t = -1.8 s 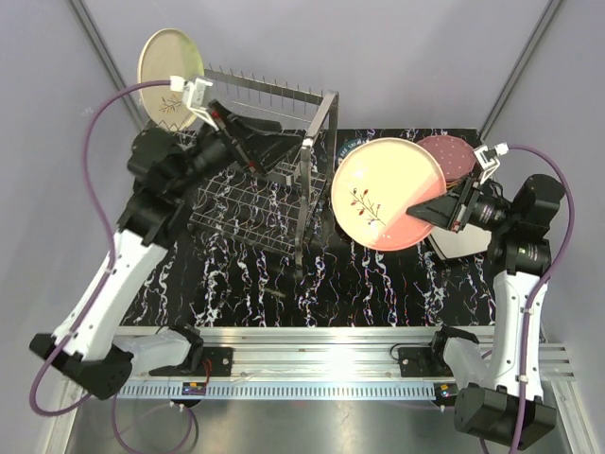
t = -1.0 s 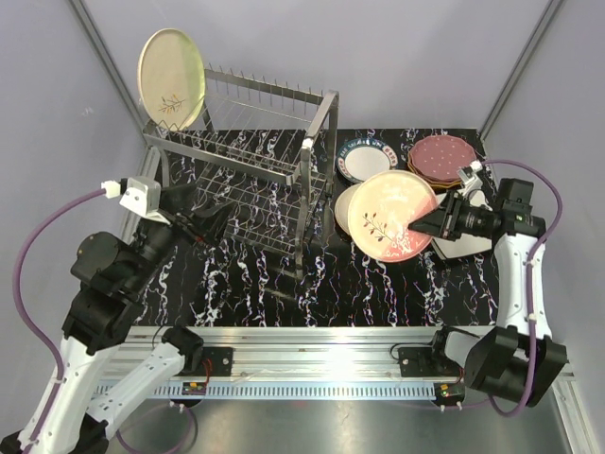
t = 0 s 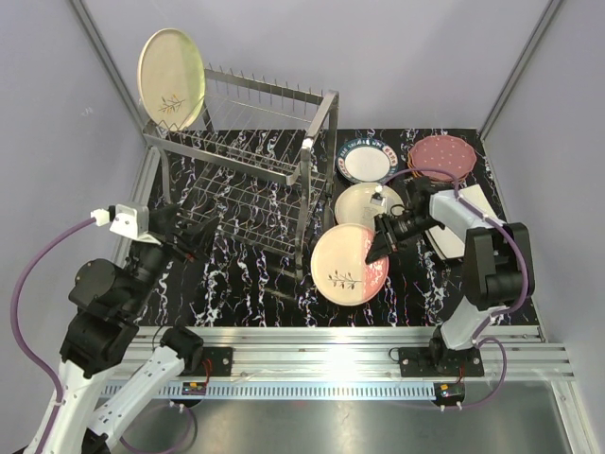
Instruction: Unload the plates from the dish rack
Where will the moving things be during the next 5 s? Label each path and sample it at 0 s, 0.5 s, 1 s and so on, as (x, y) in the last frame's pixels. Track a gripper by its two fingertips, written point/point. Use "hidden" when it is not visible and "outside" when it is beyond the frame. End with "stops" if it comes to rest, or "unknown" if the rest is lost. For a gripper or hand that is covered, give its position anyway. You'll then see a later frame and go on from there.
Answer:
cream and pink plate: (350, 264) (345, 270) (345, 272) (347, 273) stops
robot's left gripper: (182, 205)/(218, 216) (182, 207)/(218, 216) (178, 208)/(214, 217) (177, 208)/(213, 217) (176, 208)/(213, 216) (174, 208)/(211, 216) (173, 208)/(210, 216) (169, 209)/(207, 216) (174, 198)/(214, 201) (157, 166)/(196, 161) (134, 129)/(163, 112)
robot's right gripper: (367, 261)/(369, 261) (360, 267)/(362, 267) (357, 268)/(366, 268) (358, 269)/(373, 269) (359, 272)/(377, 270) (359, 274)/(378, 271) (361, 273)/(382, 269) (368, 265)/(391, 257) (380, 246)/(403, 230) (387, 224)/(410, 211) (387, 227)/(409, 210)

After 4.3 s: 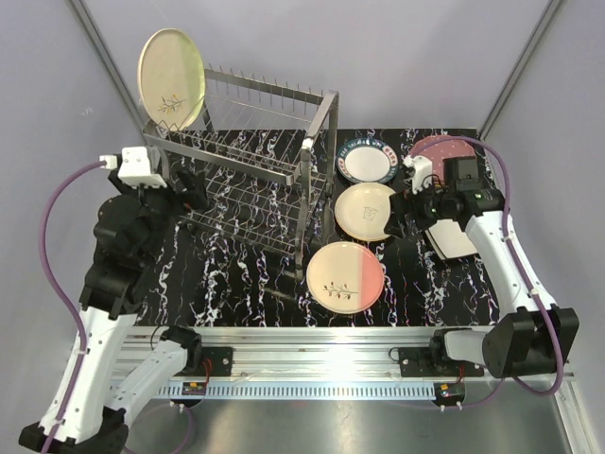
cream and green plate: (171, 79) (171, 79) (171, 79) (171, 79) (171, 79) (172, 79) (172, 79) (167, 55) (175, 44) (236, 68) (291, 112)
robot's left gripper: (163, 174)/(204, 171) (138, 142)/(171, 127) (128, 102)/(148, 84) (143, 98)/(158, 90) (150, 88)/(155, 88) (156, 83)/(161, 83) (152, 64)/(156, 65) (138, 36)/(143, 36) (137, 25)/(140, 24) (185, 40)/(185, 37) (263, 88)/(263, 86)
robot's right gripper: (386, 230)/(409, 216) (386, 226)/(409, 211) (386, 228)/(408, 211) (386, 228)/(408, 211) (387, 228)/(409, 211) (388, 227)/(411, 211) (388, 227)/(411, 211) (388, 228)/(410, 211) (391, 226)/(414, 211) (392, 226)/(415, 210) (384, 199)/(395, 184)

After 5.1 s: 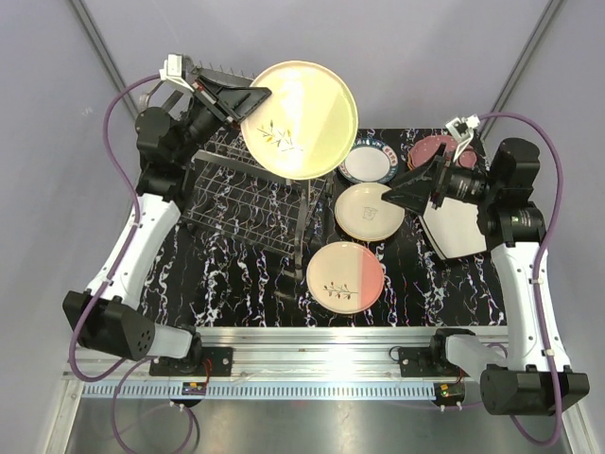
cream and green plate: (299, 120) (333, 152) (349, 165) (363, 179) (373, 206) (379, 225) (379, 238) (372, 247) (366, 251) (360, 259) (355, 264)
robot's left gripper: (268, 90)/(268, 88) (308, 118)/(308, 117) (326, 130)/(327, 128) (299, 122)/(305, 118) (224, 154)/(244, 168) (192, 208)/(225, 221) (186, 226)/(221, 234) (184, 230)/(219, 236) stops
robot's right gripper: (383, 194)/(392, 181) (374, 178)/(375, 173) (368, 183)/(368, 183) (382, 191)/(382, 192) (393, 214)/(394, 214) (395, 228)/(397, 228) (393, 237)/(395, 237) (385, 245)/(387, 245) (378, 250)/(380, 250) (373, 255)/(375, 255) (367, 259)/(369, 259)

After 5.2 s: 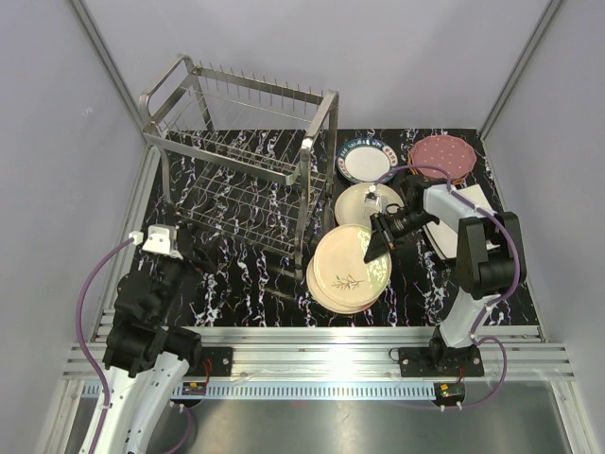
cream and green plate: (353, 266) (353, 267) (354, 267) (355, 268) (354, 269) (348, 273) stops
robot's left gripper: (183, 230)/(218, 236) (183, 230)/(218, 236) (182, 230)/(218, 236) (182, 230)/(218, 236) (182, 230)/(218, 236) (182, 230)/(218, 236) (182, 230)/(218, 236) (181, 230)/(217, 235) (184, 231)/(219, 235) (184, 240)/(218, 237) (170, 241)/(205, 234)
robot's right gripper: (365, 261)/(367, 261) (365, 262)/(368, 262) (366, 264)/(372, 263) (367, 265)/(377, 263) (367, 263)/(380, 259) (366, 268)/(380, 261) (366, 269)/(382, 260) (375, 259)/(395, 243) (409, 210)/(442, 201) (418, 211)/(454, 204) (447, 196)/(485, 204)

